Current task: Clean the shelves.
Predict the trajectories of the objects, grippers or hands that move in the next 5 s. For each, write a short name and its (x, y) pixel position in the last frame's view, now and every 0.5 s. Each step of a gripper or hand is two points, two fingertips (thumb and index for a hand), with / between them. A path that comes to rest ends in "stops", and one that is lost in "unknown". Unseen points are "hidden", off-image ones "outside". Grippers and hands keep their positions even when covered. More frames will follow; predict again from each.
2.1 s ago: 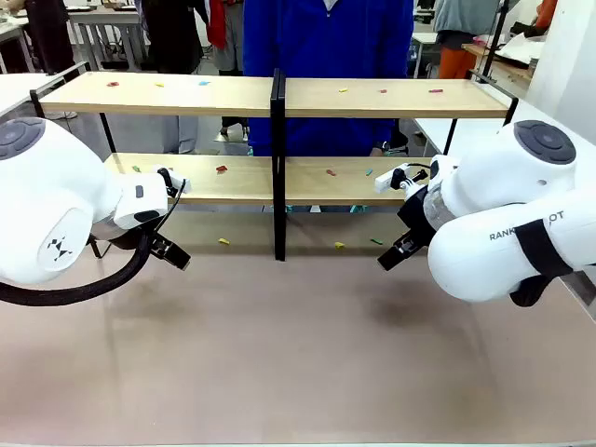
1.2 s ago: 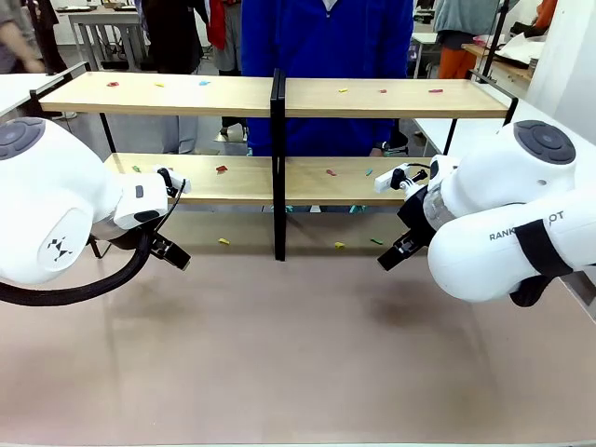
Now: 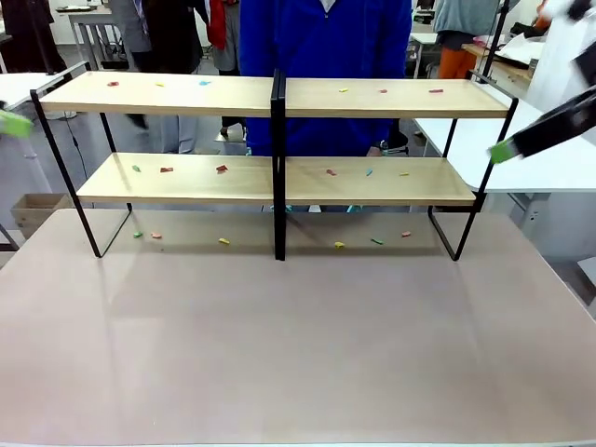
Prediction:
turquoise microfiber duster: hidden hidden (313, 56) (277, 11) (273, 1) (259, 1) (237, 3) (216, 11) stops
hand on the left: outside outside (290, 65)/(282, 75) (300, 2)/(291, 9) outside outside (263, 4)/(251, 13) (267, 17)/(256, 26) stops
robot's left gripper: (24, 128)/(4, 107) outside (19, 95)/outside (61, 107)/(35, 93) (54, 105)/(28, 92) (52, 106)/(27, 94) (51, 106)/(26, 94) (51, 106)/(26, 94) (50, 95)/(33, 92) outside/(100, 13) outside/(172, 54)
robot's right gripper: (534, 137)/(493, 157) (564, 93)/(520, 115) (548, 98)/(505, 119) (541, 97)/(500, 117) (548, 47)/(501, 63) (541, 49)/(495, 64) stops

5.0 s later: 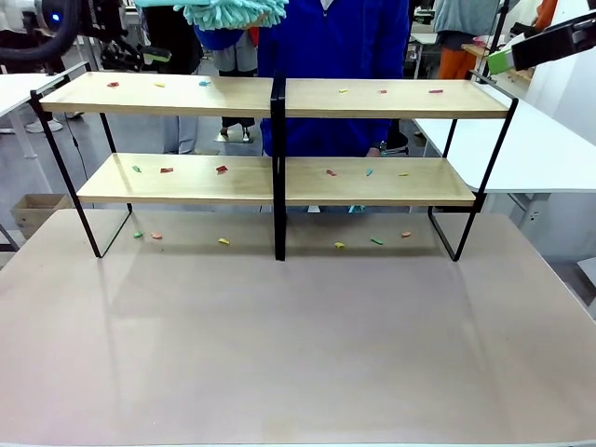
turquoise microfiber duster: (216, 7) (216, 7) (212, 9) (217, 11) (207, 7) (144, 1) hidden hidden hidden hidden (33, 19)
turquoise microfiber duster: (340, 194) (340, 194) (340, 194) (340, 194) (346, 194) hidden hidden hidden (275, 194) (293, 191) (281, 116)
hand on the left: (265, 14)/(254, 23) (265, 14)/(254, 23) (264, 16)/(253, 25) (266, 17)/(255, 26) (253, 3)/(242, 13) (313, 162)/(308, 172) (271, 205)/(263, 210) (268, 206)/(259, 210) outside (287, 156)/(279, 166) (259, 63)/(253, 75)
hand on the right: (360, 167)/(363, 178) (360, 167)/(363, 178) (361, 167)/(364, 178) (363, 168)/(366, 179) (371, 170)/(373, 181) (370, 177)/(374, 187) (355, 208)/(364, 212) (361, 209)/(372, 212) outside (384, 171)/(386, 183) (380, 168)/(383, 179)
robot's left gripper: outside/(172, 54) outside/(172, 30) (194, 3)/(194, 13) (194, 6)/(195, 8) (197, 5)/(197, 13) outside outside outside outside outside outside

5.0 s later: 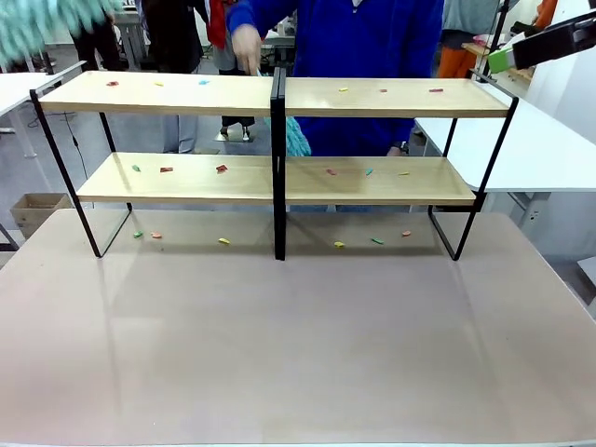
turquoise microfiber duster: (33, 19) (61, 329) (72, 299) (82, 277) (39, 325) (17, 350) (30, 334) (85, 292) (105, 282) (128, 276) (145, 268)
turquoise microfiber duster: (281, 116) (244, 91) (246, 122) (216, 134) (167, 135) (142, 129) (132, 119) (223, 137) (256, 181) hidden hidden
green paper scrap: (136, 169) (136, 169) (136, 169) (136, 169) hidden hidden (74, 221) (74, 221) (74, 221) hidden hidden
red paper scrap: (167, 170) (167, 170) (167, 170) (167, 170) hidden hidden (75, 228) (75, 228) (75, 228) hidden hidden
red paper scrap: (222, 169) (222, 169) (222, 169) hidden hidden hidden (90, 224) stops
hand on the left: (259, 63)/(253, 75) (244, 50)/(231, 56) (252, 78)/(238, 85) (233, 84)/(219, 91) (202, 84)/(188, 89) (190, 82)/(176, 85) (191, 78)/(175, 81) (245, 115)/(230, 120) outside outside (259, 198)/(251, 204)
hand on the right: (380, 168)/(383, 179) (374, 163)/(376, 174) (370, 162)/(372, 173) (369, 163)/(371, 174) (368, 164)/(370, 175) (366, 165)/(368, 176) (364, 166)/(365, 177) (360, 166)/(362, 178) (351, 166)/(353, 177) (355, 189)/(361, 196) (362, 200)/(370, 205)
robot's left gripper: outside outside outside outside outside outside outside outside outside (79, 297)/(76, 295) (134, 287)/(129, 286)

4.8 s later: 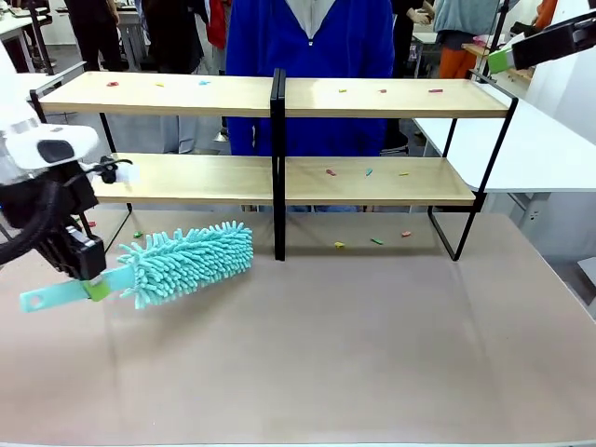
turquoise microfiber duster: (144, 271) (147, 264) (149, 257) (145, 251) (115, 249) (91, 242) (98, 243) (120, 248) (114, 258) (54, 185) (16, 90)
turquoise microfiber duster: hidden hidden hidden (296, 190) (303, 185) (308, 189) (306, 205) (329, 212) (351, 212) (372, 208) (389, 204)
green paper scrap: (138, 235) hidden hidden hidden hidden (112, 242) hidden hidden (112, 242) stops
yellow paper scrap: (339, 245) (339, 245) (339, 245) (339, 245) (339, 245) (339, 245) (340, 245) (343, 245) hidden hidden (419, 235)
hand on the left: (254, 205)/(247, 210) (266, 188)/(258, 195) (278, 172)/(270, 180) (289, 156)/(281, 165) (299, 145)/(291, 153) (311, 145)/(302, 152) (318, 155)/(306, 163) (334, 162)/(323, 170) (346, 160)/(335, 169) (360, 156)/(351, 165) (378, 153)/(370, 162)
hand on the right: (359, 206)/(368, 210) (366, 191)/(373, 198) (373, 176)/(378, 185) (379, 164)/(382, 175) (380, 164)/(383, 175) (381, 164)/(384, 175) stops
robot's left gripper: (108, 294)/(103, 293) (157, 279)/(152, 278) (153, 281)/(147, 281) (125, 280)/(118, 280) (89, 284)/(82, 284) (88, 260)/(80, 261) (92, 263)/(84, 263) (115, 270)/(108, 269) (17, 305)/(17, 302) outside outside

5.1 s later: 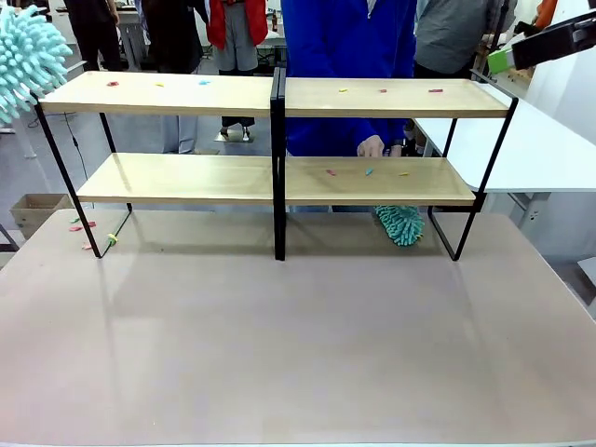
turquoise microfiber duster: (9, 70) (9, 73) (20, 52) (30, 32) (85, 30) (151, 34) (212, 36) (265, 39) (313, 43) (339, 53) (366, 62)
turquoise microfiber duster: (392, 203) (423, 200) (404, 199) (386, 198) (390, 192) (400, 186) (381, 183) (317, 188) (266, 191) stops
yellow paper scrap: (419, 235) (504, 231) (508, 231) stops
hand on the left: (382, 152)/(374, 162) (401, 149)/(396, 160) (388, 149)/(381, 159) (374, 149)/(367, 158) (376, 147)/(368, 157) (381, 145)/(374, 155) (384, 144)/(377, 154) outside outside outside outside
robot's left gripper: outside outside outside outside (57, 73)/(59, 80) (56, 75)/(56, 81) (227, 42)/(220, 46) (288, 41)/(280, 43) (295, 64)/(288, 65) (308, 83)/(300, 84) (347, 84)/(340, 85)

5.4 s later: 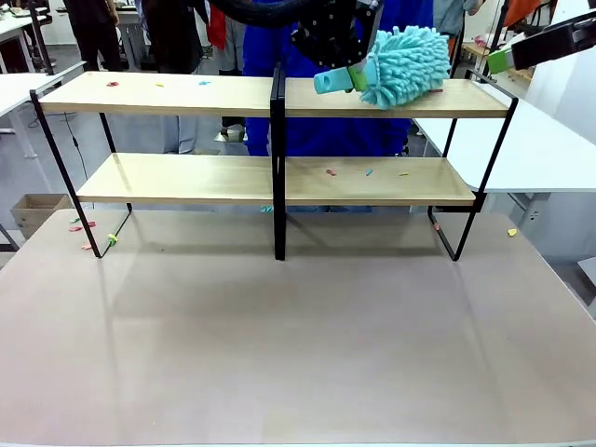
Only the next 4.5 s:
turquoise microfiber duster: (387, 70) (394, 65) (397, 66) (395, 81) (418, 65) (376, 41) (317, 19) hidden hidden hidden
turquoise microfiber duster: (268, 191) hidden (217, 5) (224, 37) (124, 42) (106, 25) (116, 3) (247, 126) hidden hidden
yellow paper scrap: (159, 85) (159, 85) (159, 85) (159, 85) (58, 111) hidden hidden hidden hidden hidden
pink paper scrap: hidden hidden (431, 97) hidden (417, 274) stops
pink paper scrap: (436, 90) (443, 93) (447, 94) hidden (439, 303) stops
hand on the left: outside outside outside (233, 5)/(220, 7) (166, 17)/(153, 4) outside outside (223, 76)/(210, 82) outside (266, 207)/(258, 210)
robot's left gripper: (366, 87)/(359, 89) (371, 81)/(364, 82) (370, 82)/(363, 83) (365, 98)/(358, 99) (359, 70)/(353, 74) (332, 55)/(327, 59) (241, 13)/(237, 19) outside outside outside

